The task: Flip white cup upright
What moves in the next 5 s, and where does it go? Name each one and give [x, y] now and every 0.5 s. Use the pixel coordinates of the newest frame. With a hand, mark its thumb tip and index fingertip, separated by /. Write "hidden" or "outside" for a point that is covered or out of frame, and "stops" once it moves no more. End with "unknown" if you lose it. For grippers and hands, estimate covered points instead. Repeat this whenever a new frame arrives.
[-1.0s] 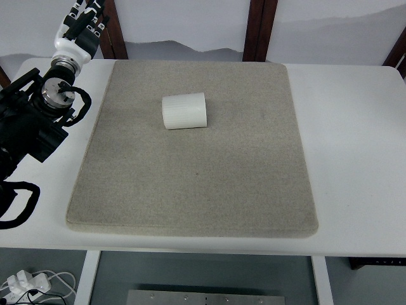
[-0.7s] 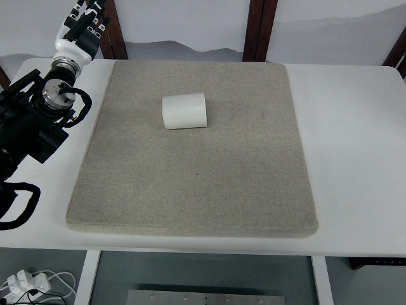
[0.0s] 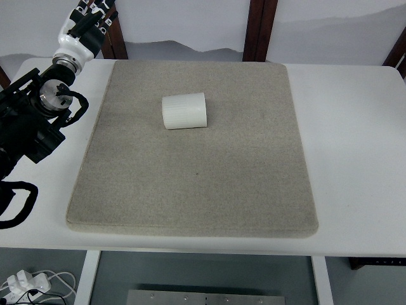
white cup: [185, 111] [185, 111] [185, 111] [185, 111] [184, 111] [184, 112] [184, 112] [190, 99] [195, 73] [183, 58] [176, 56]
black and white robot hand: [110, 6]/[93, 0] [158, 17]/[136, 0] [182, 64]/[188, 16] [180, 99]/[196, 55] [181, 116]/[201, 76] [185, 121]/[203, 84] [188, 125]/[206, 91] [197, 114]/[213, 79] [202, 84]/[209, 46] [187, 66]/[187, 26] [178, 62]/[175, 21]

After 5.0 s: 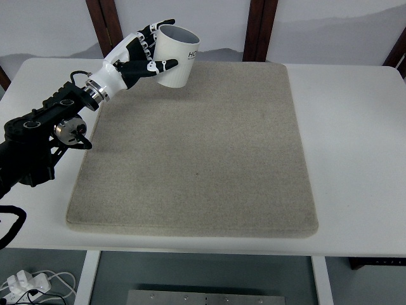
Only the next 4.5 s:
white cup: [176, 56] [191, 71] [191, 84] [191, 87] [187, 86] [170, 114] [177, 111] stops
black and white robot hand: [178, 62]/[175, 21] [193, 78]/[190, 38] [195, 92]/[192, 53] [195, 95]/[192, 56] [191, 94]/[188, 55] [189, 96]/[183, 52] [190, 90]/[183, 45] [175, 60]/[167, 14] [146, 42]/[129, 5] [119, 28]/[97, 0]

